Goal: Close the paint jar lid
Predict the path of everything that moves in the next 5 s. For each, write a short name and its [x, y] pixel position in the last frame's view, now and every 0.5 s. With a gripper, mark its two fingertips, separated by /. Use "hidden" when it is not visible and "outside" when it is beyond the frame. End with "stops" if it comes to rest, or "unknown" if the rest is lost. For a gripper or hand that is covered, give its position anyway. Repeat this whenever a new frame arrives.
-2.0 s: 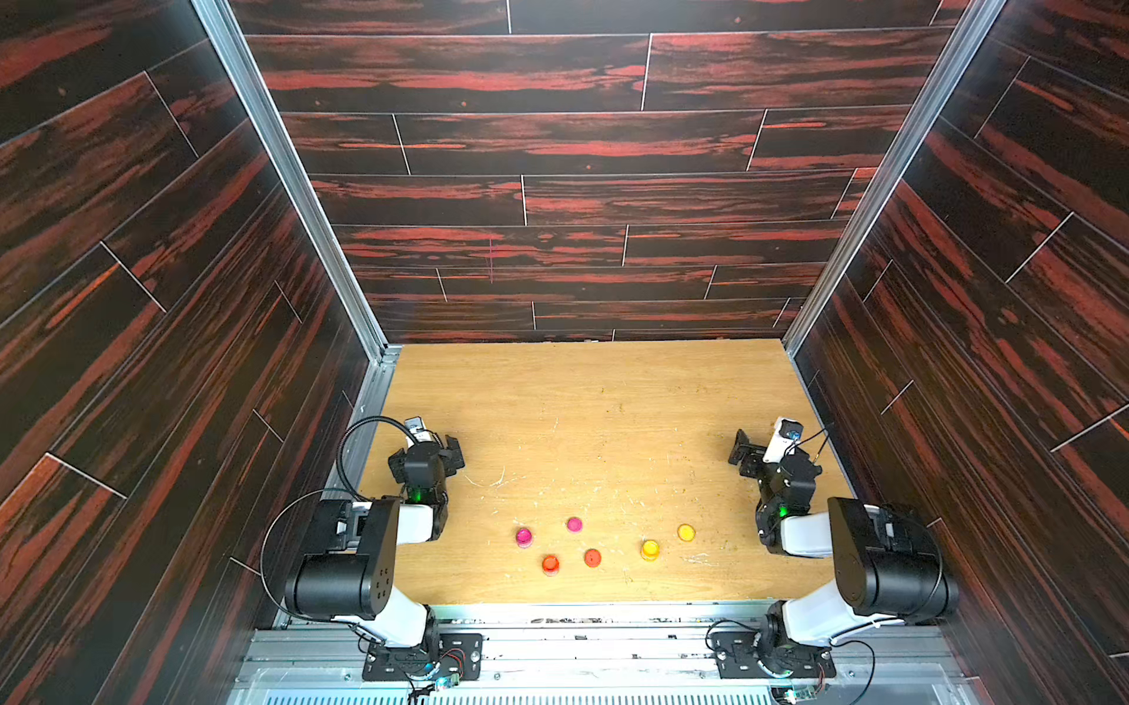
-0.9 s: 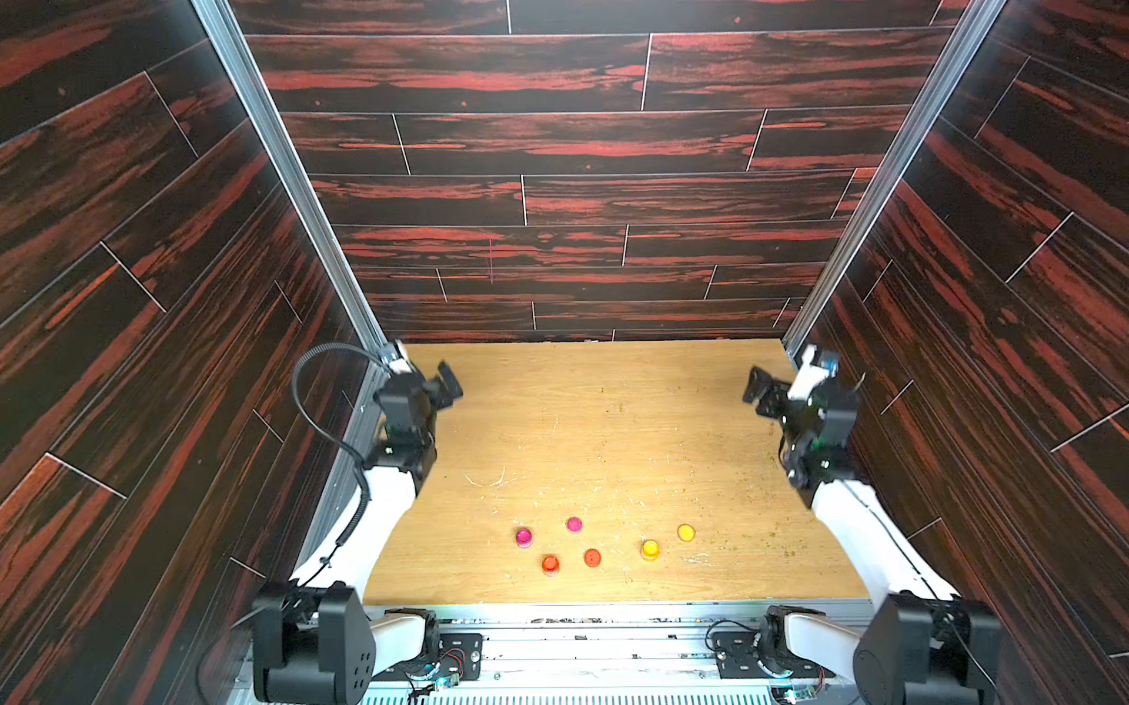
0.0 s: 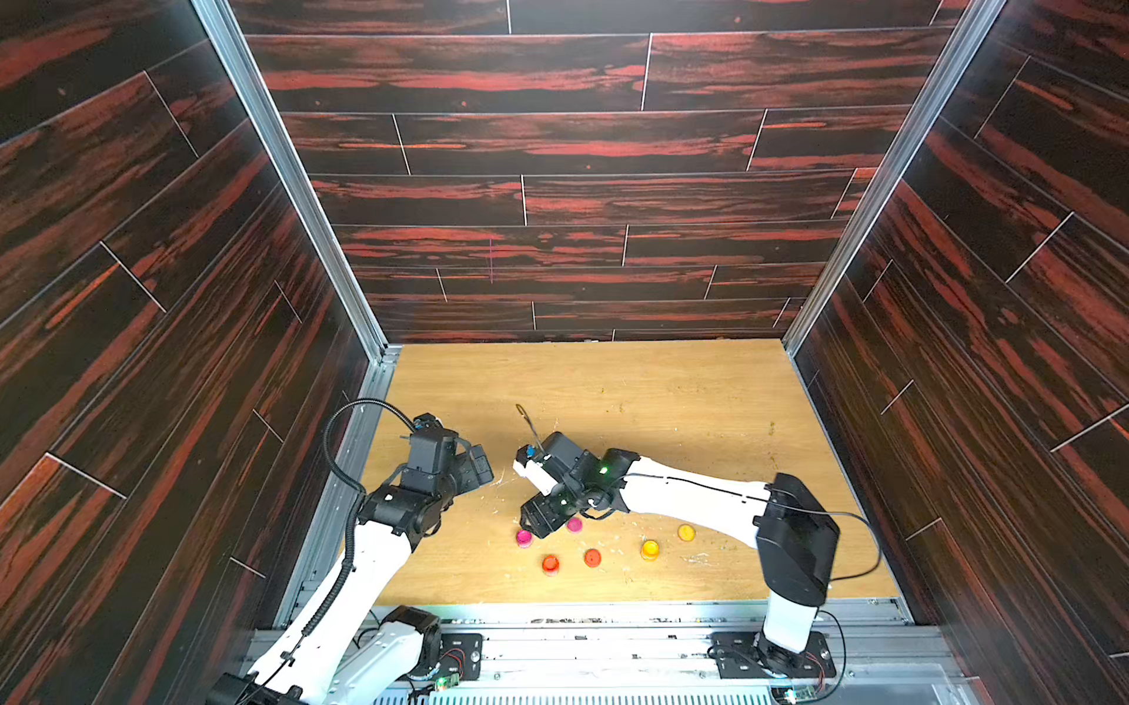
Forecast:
magenta paint jar: [524, 536] hidden hidden hidden hidden hidden hidden [587, 425] [577, 430] [571, 441] [568, 445]
robot's left gripper: [439, 475]/[484, 458] [436, 473]/[482, 457] [434, 472]/[480, 456] [432, 472]/[478, 456] [430, 471]/[476, 455] [433, 453]/[478, 435] [489, 404]/[525, 401] [517, 407]/[550, 425] [545, 424]/[574, 451] [549, 427]/[574, 449] [555, 435]/[577, 456]
robot's right gripper: [524, 524]/[549, 504] [515, 545]/[533, 523] [515, 547]/[529, 529] [516, 543]/[527, 530] [517, 538]/[525, 528] [540, 512]/[549, 504] [581, 457]/[591, 452] [584, 419]/[595, 415] [574, 423]/[584, 420] [570, 435]/[579, 433] [566, 436]/[575, 434]

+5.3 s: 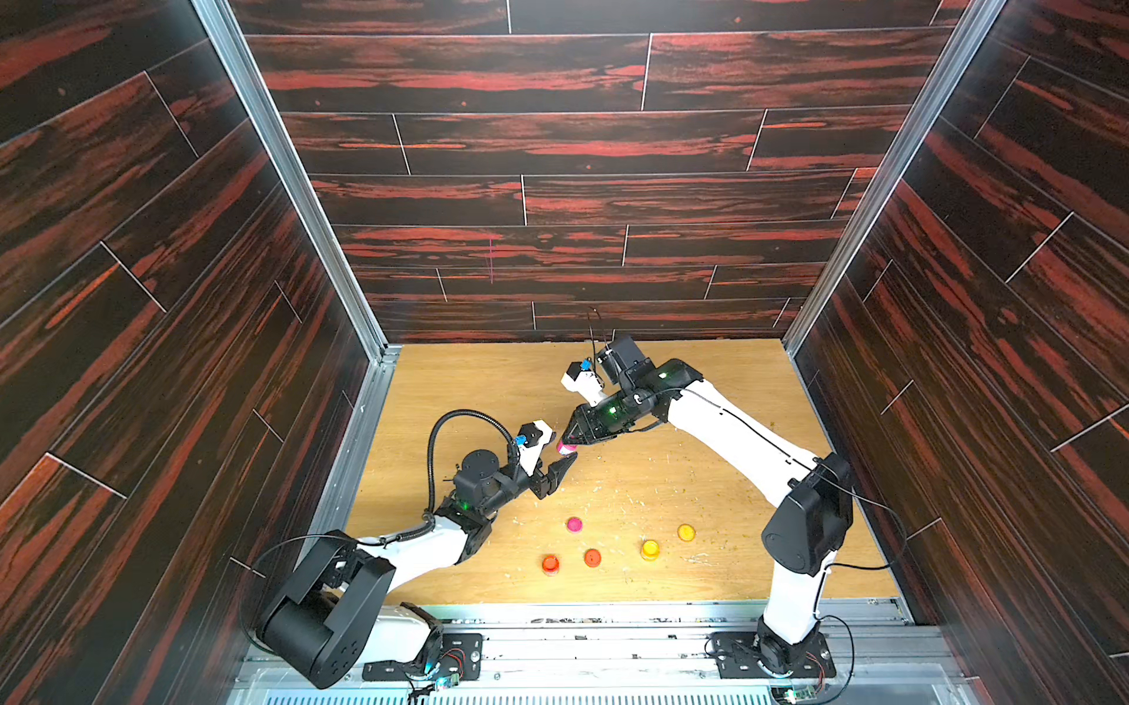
magenta paint jar: [566, 448] [566, 448] [565, 449] [564, 447] [554, 434] [539, 415] [523, 396] stops
robot's left gripper: [557, 436]/[576, 455] [559, 439]/[575, 455] [561, 442]/[572, 453] [560, 442]/[572, 454] [544, 426]/[557, 437] [520, 391]/[534, 401] [517, 393]/[531, 402] stops
robot's right gripper: [564, 440]/[573, 438] [564, 442]/[573, 440] [563, 442]/[571, 440] [559, 440]/[573, 439] [592, 427]/[613, 423] [573, 523]/[594, 510] [568, 531]/[586, 518] stops

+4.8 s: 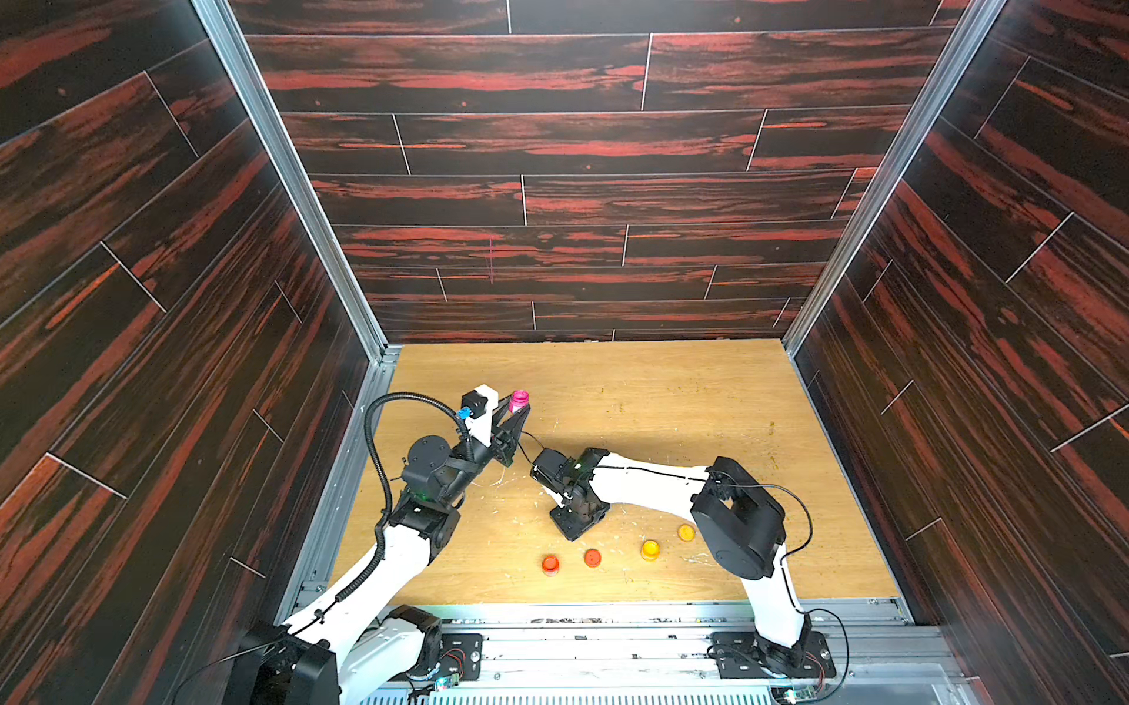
magenta paint jar: [519, 400] [519, 402] [525, 403] [554, 401] [576, 407] [587, 419] [587, 421] [586, 421] [585, 425] [582, 430] [582, 435]
magenta jar lid: hidden hidden hidden hidden hidden [603, 409] [598, 416] [593, 418] [590, 421] [589, 427] [589, 432]
robot's left gripper: [513, 398]/[528, 407] [513, 398]/[528, 407] [515, 401]/[529, 410] [548, 396]/[560, 406] [582, 409]/[591, 422] [587, 417]/[595, 431] [586, 418]/[594, 431] [588, 418]/[596, 432] [586, 423]/[594, 436] stops
robot's right gripper: [569, 533]/[583, 523] [568, 531]/[581, 521] [576, 523]/[588, 516] [621, 431]/[632, 430] [610, 407]/[617, 406] [603, 409]/[609, 408] [600, 416]/[606, 415] [594, 418]/[600, 417] [590, 422]/[596, 422] [589, 426]/[596, 424] [589, 433]/[596, 429]

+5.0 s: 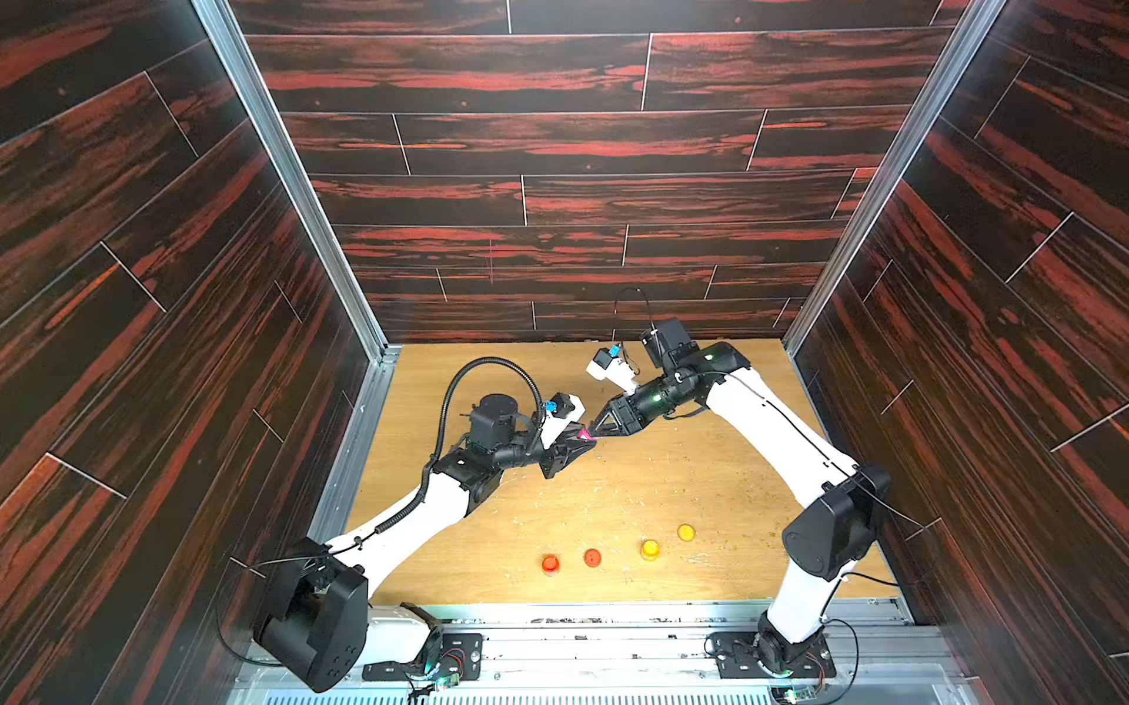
robot's left gripper: [589, 430]/[596, 445] [588, 439]/[595, 453] [585, 449]/[591, 463] [573, 433]/[582, 446] [562, 424]/[574, 436] [574, 410]/[586, 422] [586, 412]/[597, 425] [596, 419]/[606, 432] [601, 419]/[609, 431] [601, 417]/[610, 429] [584, 401]/[596, 409]
robot's right gripper: [589, 433]/[596, 429] [587, 443]/[592, 436] [584, 455]/[589, 447] [571, 438]/[579, 434] [560, 426]/[571, 426] [561, 419]/[581, 419] [578, 410]/[597, 407] [603, 422]/[619, 407] [599, 420]/[610, 403] [599, 417]/[604, 408] [577, 397]/[591, 395]

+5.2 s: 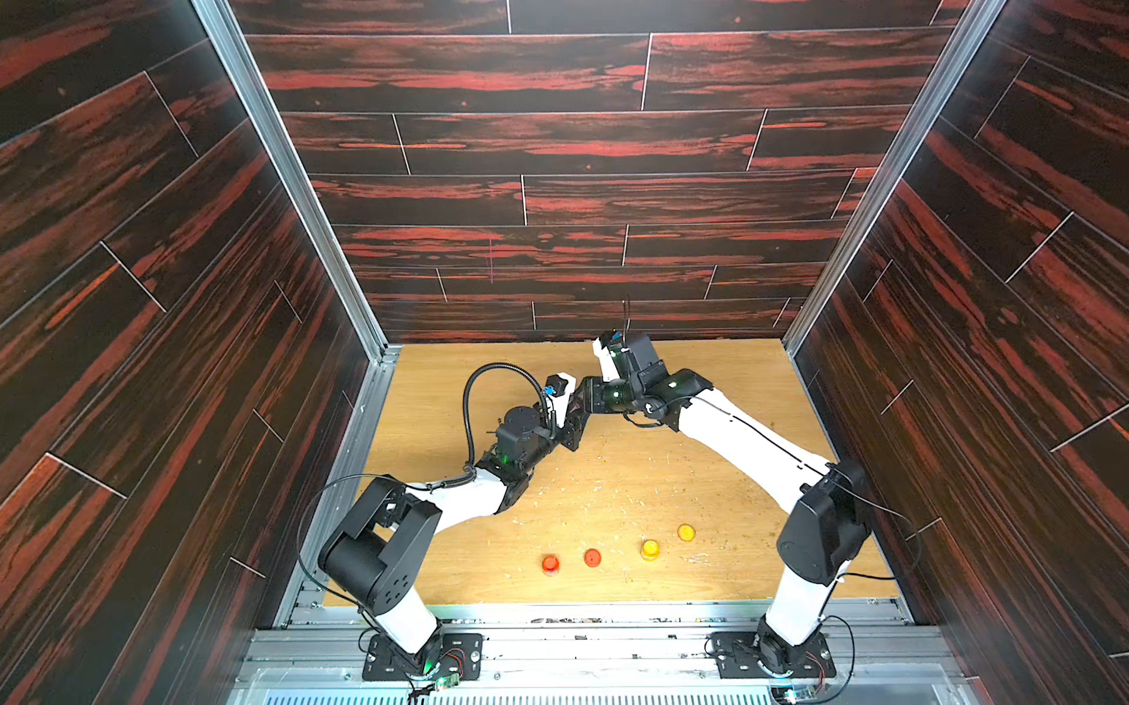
robot's right gripper: [574, 396]/[594, 396] [597, 394]/[618, 385] [596, 411]/[607, 393] [592, 413]/[602, 399] [589, 414]/[598, 401] [588, 414]/[594, 406] [574, 391]/[592, 390] [602, 384]/[621, 373] [595, 403]/[607, 387] [589, 406]/[599, 392] [582, 407]/[589, 397]

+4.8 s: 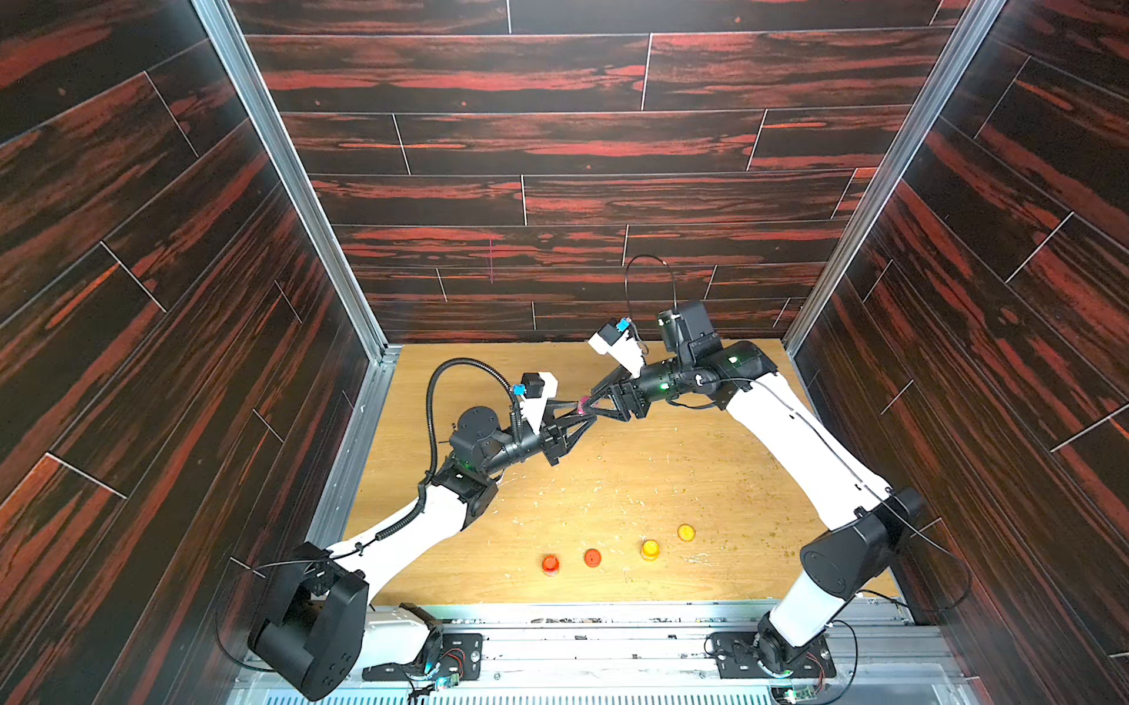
magenta jar lid: [586, 405] [584, 400] hidden [582, 384] [586, 398] [585, 400] [584, 400] hidden [571, 386] [575, 398] [577, 402]
robot's left gripper: [586, 406]/[595, 417] [583, 402]/[593, 412] [575, 385]/[588, 391] [579, 385]/[589, 396] [586, 399]/[594, 410] [586, 402]/[595, 413] [581, 398]/[591, 407] [574, 381]/[586, 387] [567, 389]/[579, 399] [572, 396]/[584, 407] [573, 400]/[585, 411]
robot's right gripper: [584, 407]/[593, 394] [577, 403]/[585, 395] [562, 383]/[584, 381] [585, 396]/[601, 379] [583, 405]/[593, 386] [581, 405]/[588, 393] [573, 398]/[581, 392] [563, 377]/[583, 376] [587, 370]/[610, 368] [573, 389]/[595, 386] [564, 398]/[586, 393]

